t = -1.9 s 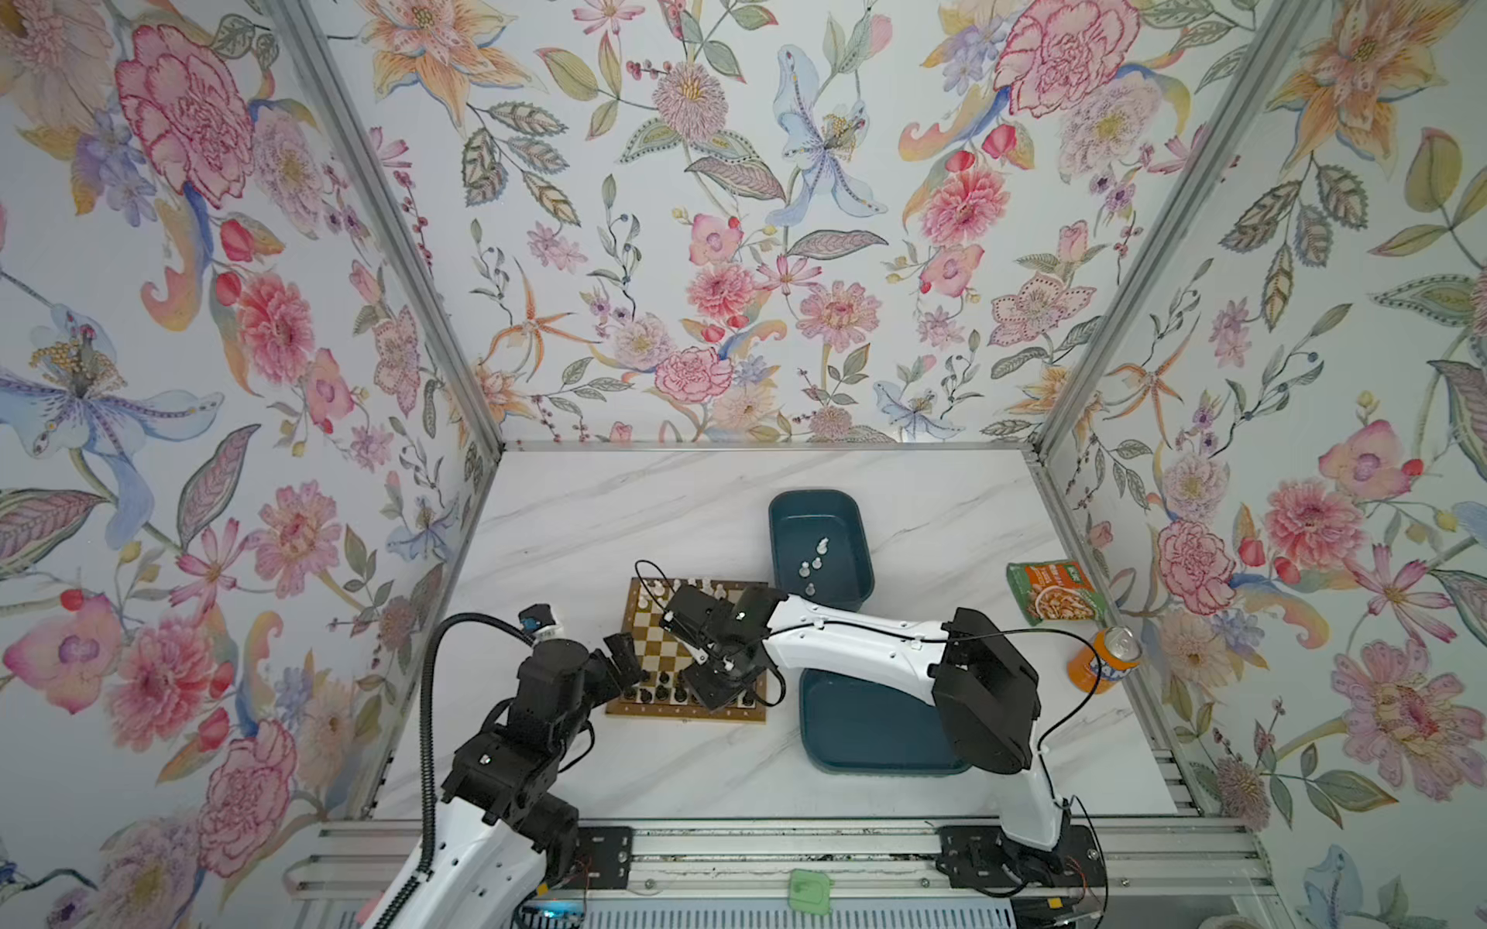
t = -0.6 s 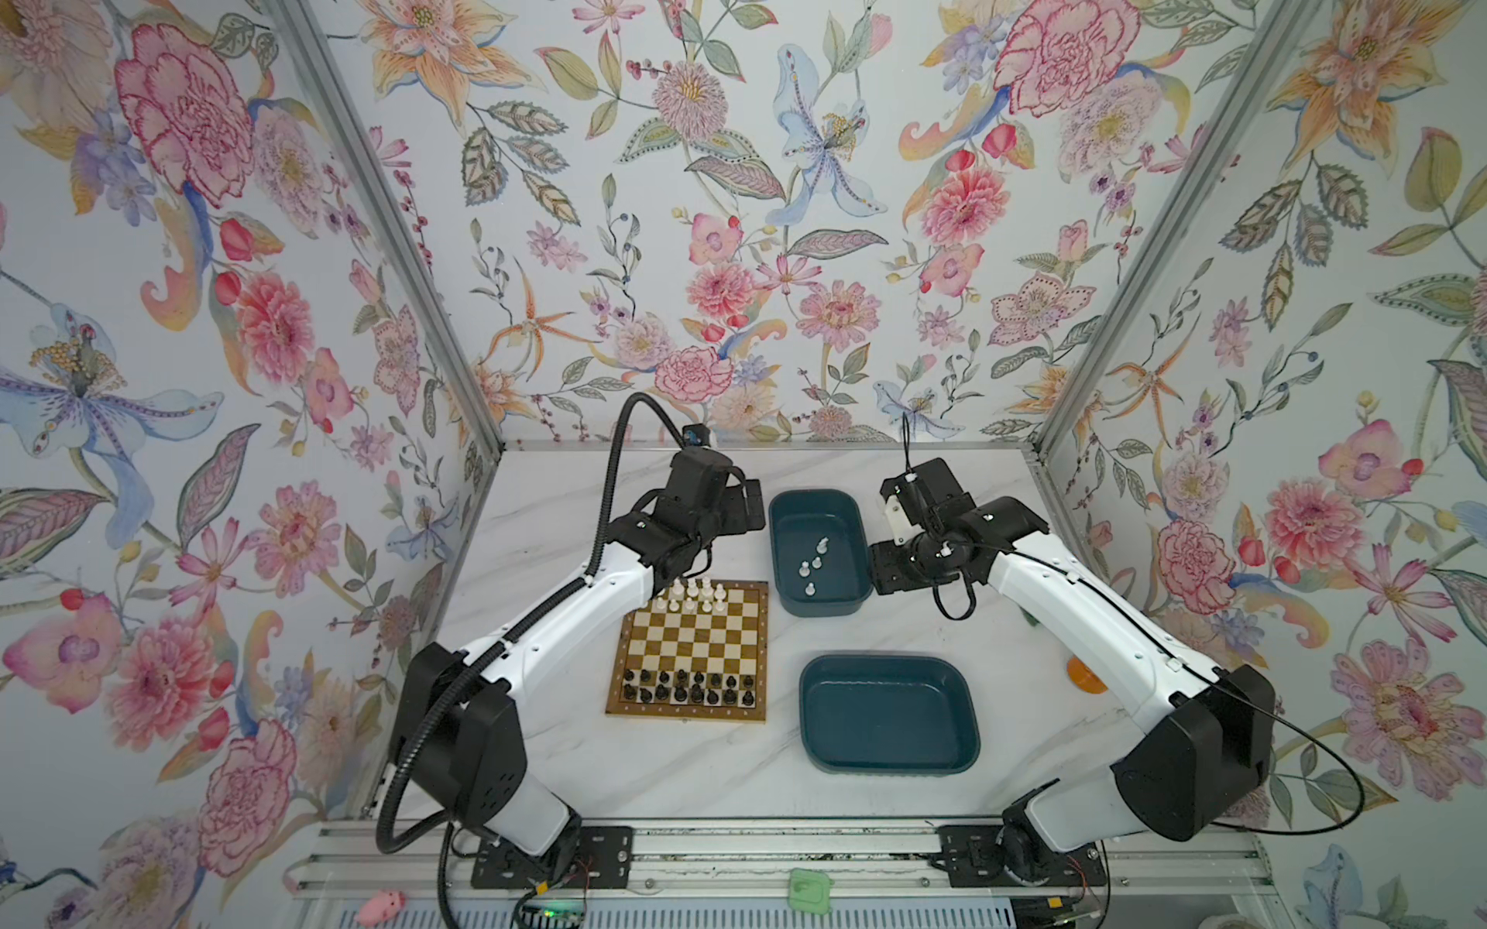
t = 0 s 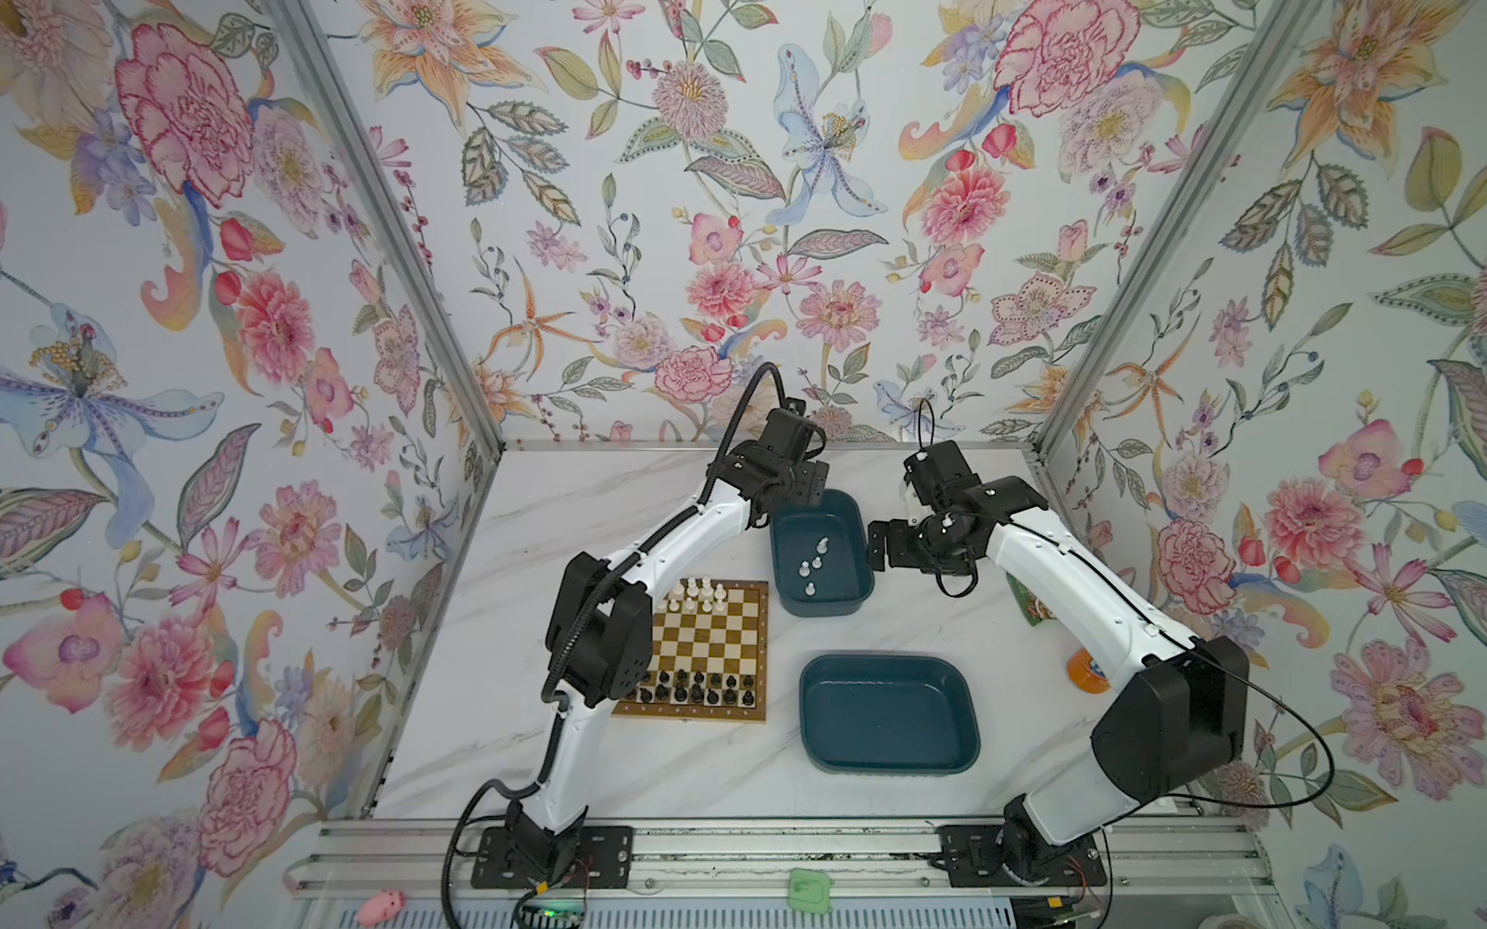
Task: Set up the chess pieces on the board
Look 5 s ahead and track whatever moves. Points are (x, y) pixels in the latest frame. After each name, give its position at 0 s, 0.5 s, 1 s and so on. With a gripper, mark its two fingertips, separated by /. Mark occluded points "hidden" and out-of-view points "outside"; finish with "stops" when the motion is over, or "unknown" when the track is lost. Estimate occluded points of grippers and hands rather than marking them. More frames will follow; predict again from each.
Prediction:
robot's left gripper: (762, 462)/(814, 474) (789, 470)/(827, 485) (806, 501)/(833, 515) (813, 517)/(840, 531) (814, 535)/(837, 548) (817, 539)/(835, 550) (819, 541)/(833, 549) (821, 542)/(830, 547) (823, 542)/(827, 544) (822, 540)/(826, 543) (807, 511)/(811, 513)

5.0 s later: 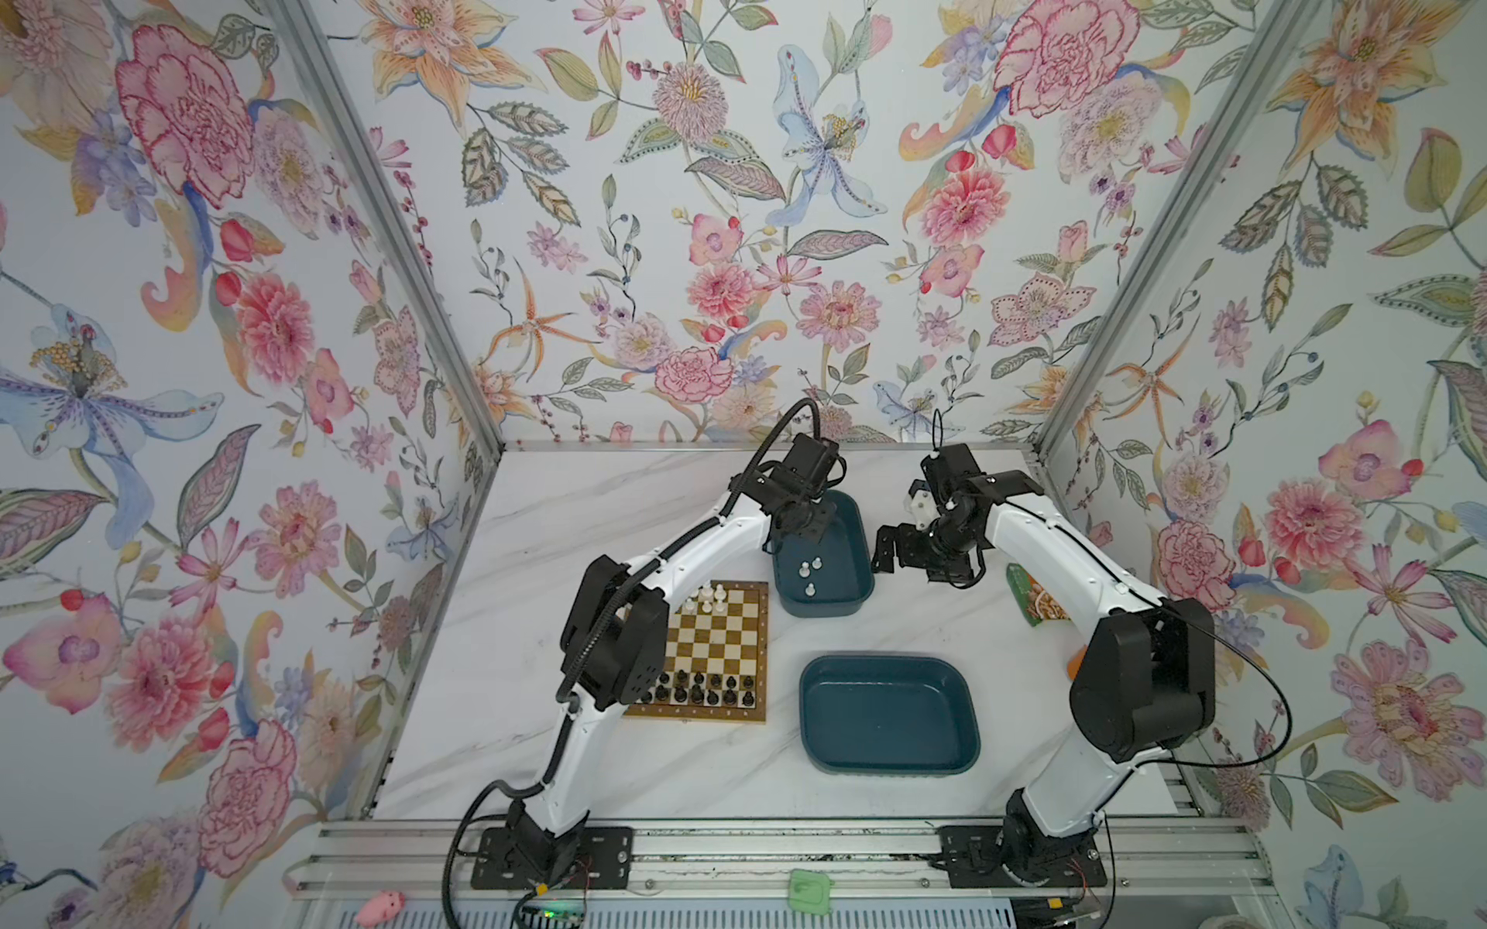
robot's left gripper: (807, 511)/(811, 513) (754, 569)/(758, 571) (745, 583)/(749, 584) (733, 586)/(738, 588) stops

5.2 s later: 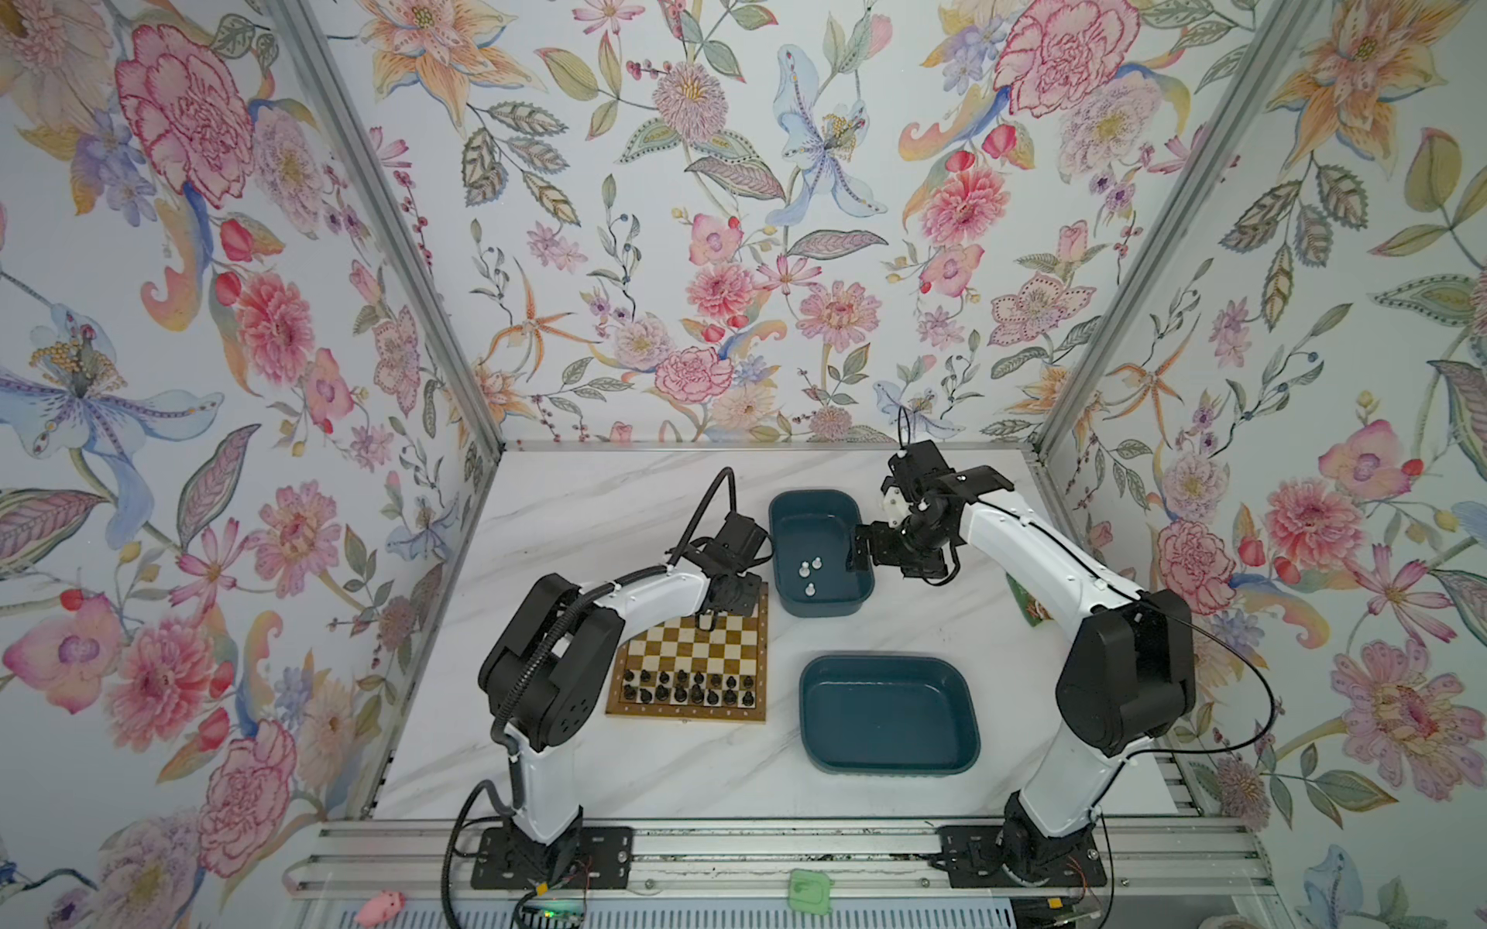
robot's left gripper: (727, 589)/(740, 592) (730, 578)/(746, 583) (748, 533)/(767, 538) (798, 534)/(817, 541) (807, 551)/(825, 558) (807, 557)/(822, 563) (797, 555)/(812, 560) stops
robot's right gripper: (847, 567)/(902, 573) (845, 569)/(899, 574) (849, 566)/(905, 572) (873, 567)/(930, 576) stops

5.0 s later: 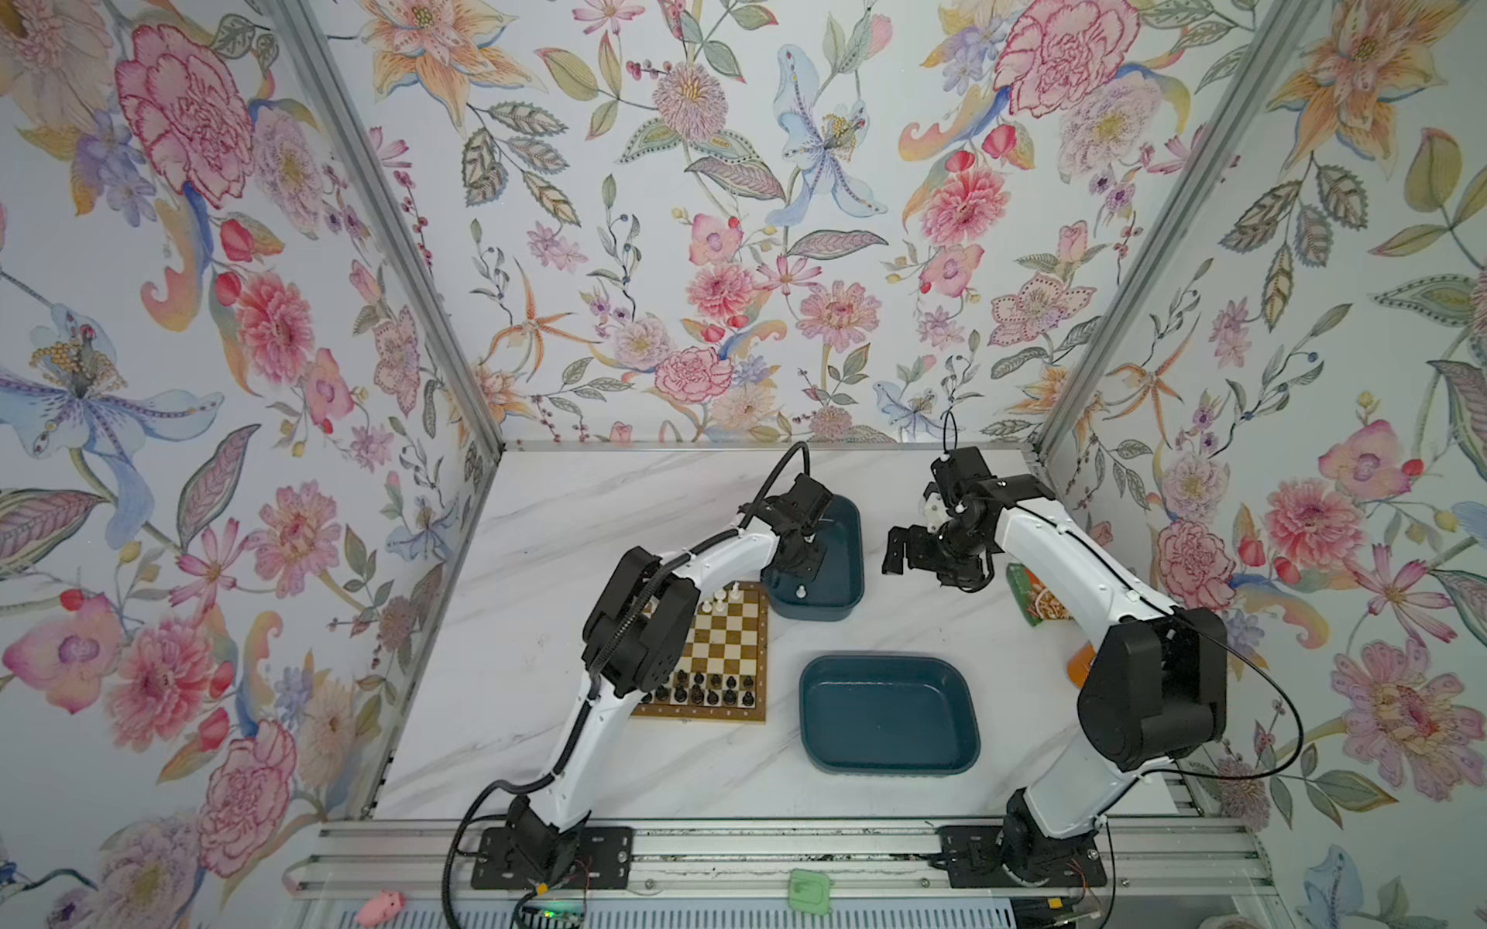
robot's left gripper: (798, 558)/(804, 560) (799, 536)/(805, 539) (772, 536)/(779, 538) (750, 572)/(756, 574) stops
robot's right gripper: (884, 570)/(940, 581) (875, 572)/(930, 581) (859, 557)/(913, 565) (845, 555)/(899, 561) (850, 567)/(905, 572) (854, 568)/(910, 573) (857, 570)/(913, 575) (864, 567)/(919, 573) stops

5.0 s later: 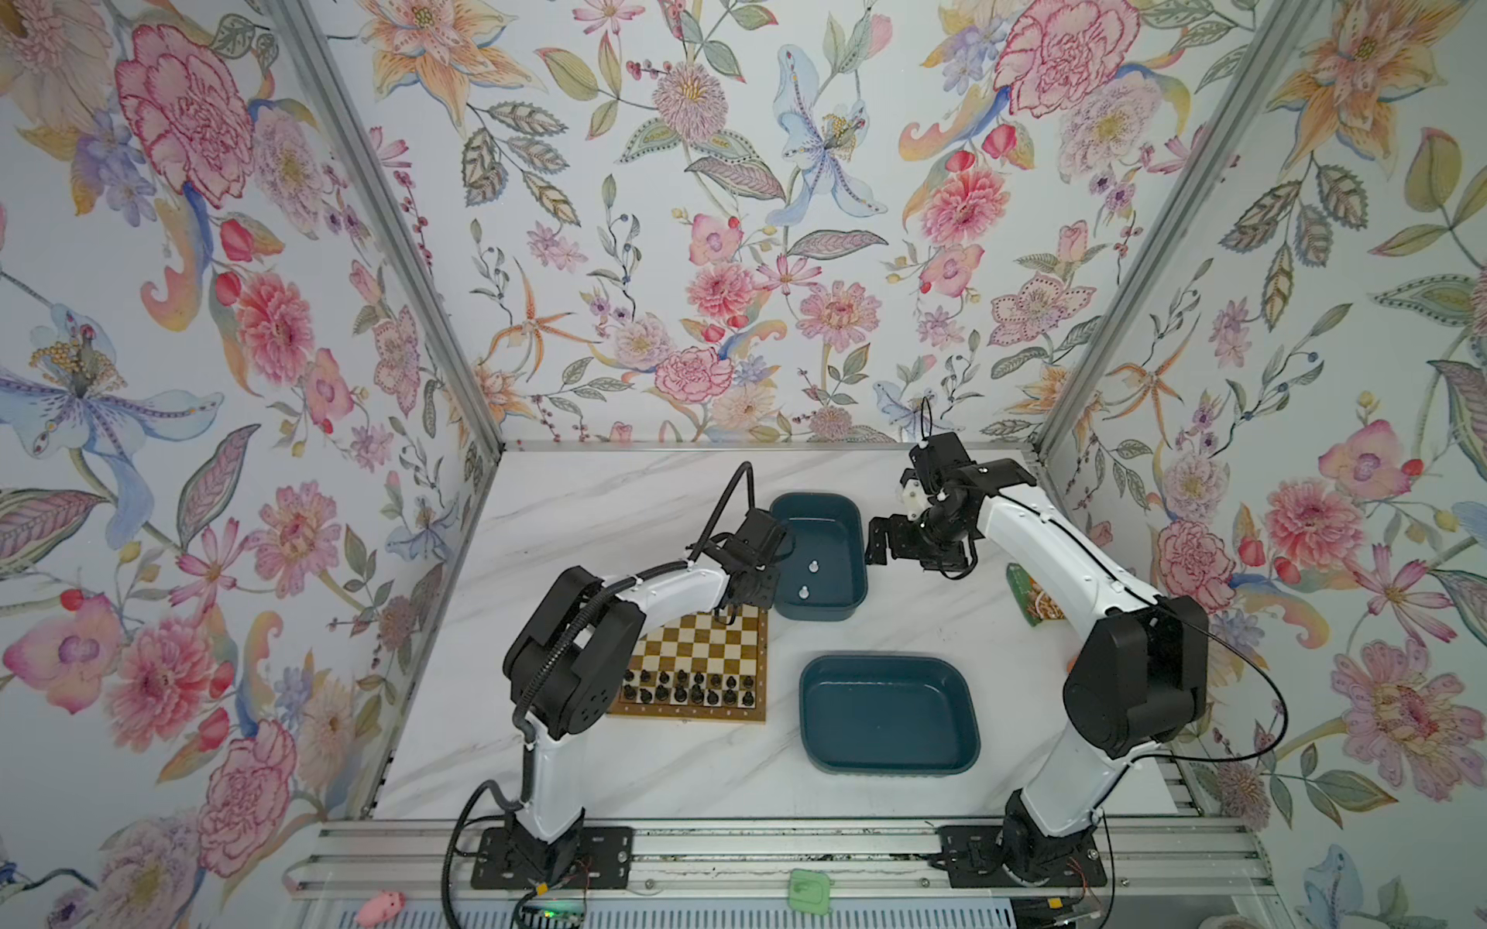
robot's left gripper: (749, 581)/(756, 583) (749, 582)/(756, 585) (746, 586)/(759, 589) (745, 585)/(760, 588) (759, 555)/(773, 559) (755, 525)/(775, 531) (674, 452)/(714, 452) stops
robot's right gripper: (867, 560)/(923, 566) (863, 563)/(919, 568) (862, 568)/(917, 573) (861, 571)/(917, 576) (862, 566)/(918, 570) (864, 555)/(906, 558) (850, 544)/(866, 544) (823, 553)/(838, 552) (811, 561)/(825, 560) stops

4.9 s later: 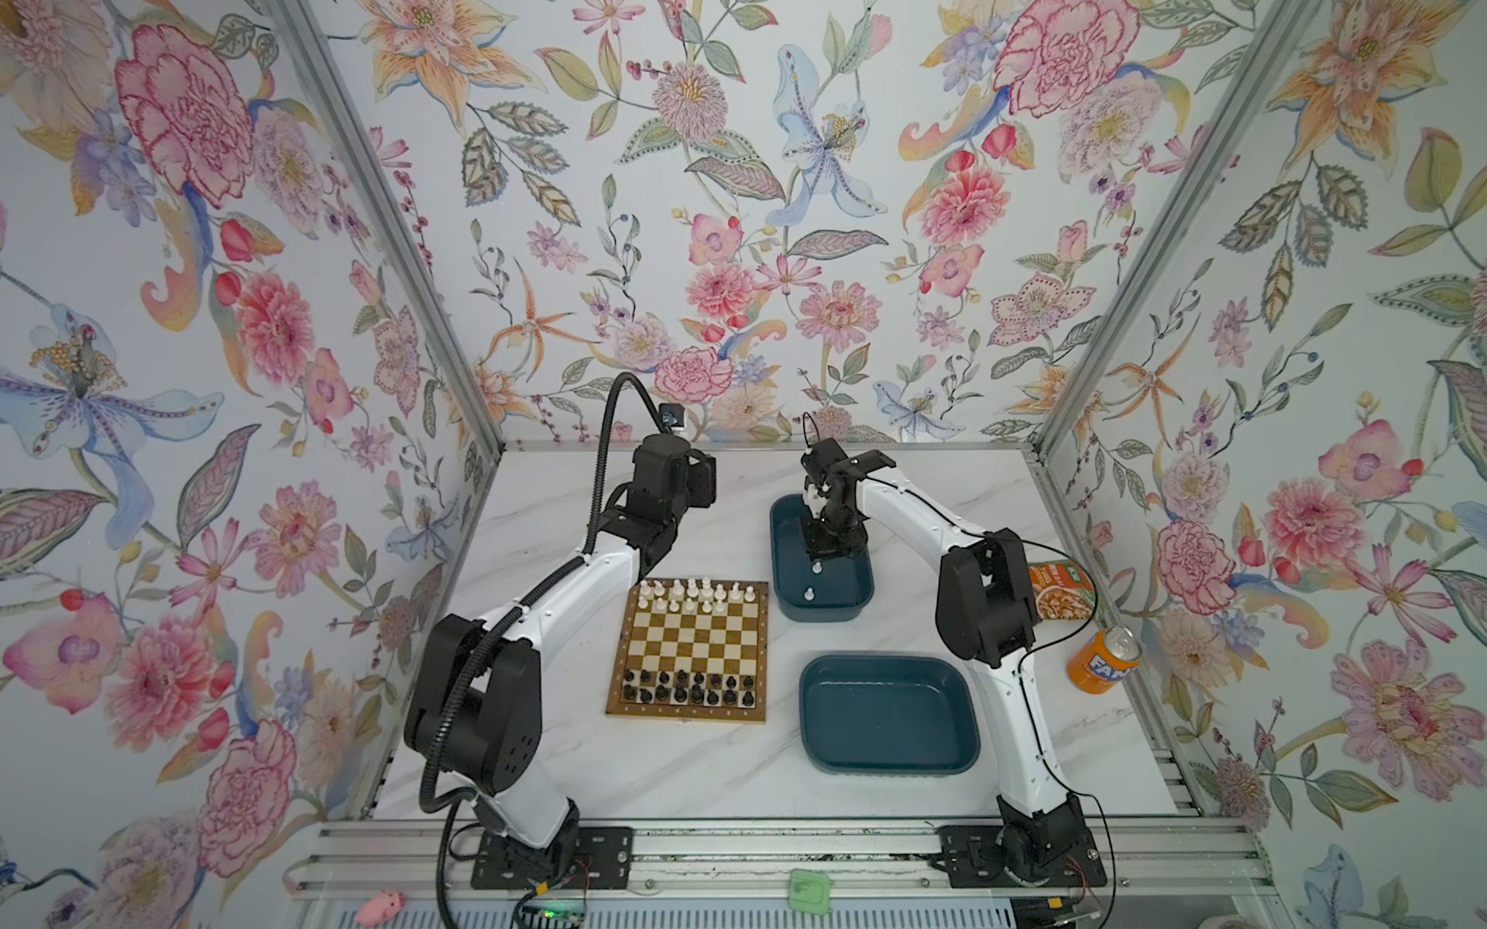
robot's left gripper: (667, 456)/(708, 458) (665, 458)/(706, 459) (663, 457)/(704, 459) (659, 457)/(699, 458) (642, 470)/(683, 470) (605, 493)/(649, 491) (580, 532)/(625, 523) (573, 561)/(620, 550) stops
robot's right gripper: (811, 559)/(820, 558) (813, 566)/(822, 566) (815, 565)/(821, 564) (815, 563)/(819, 563) (814, 568)/(818, 567) (806, 553)/(809, 552) (793, 559)/(796, 558) (776, 581)/(779, 579) (748, 610)/(752, 609) (733, 613)/(736, 611) (729, 605)/(733, 603)

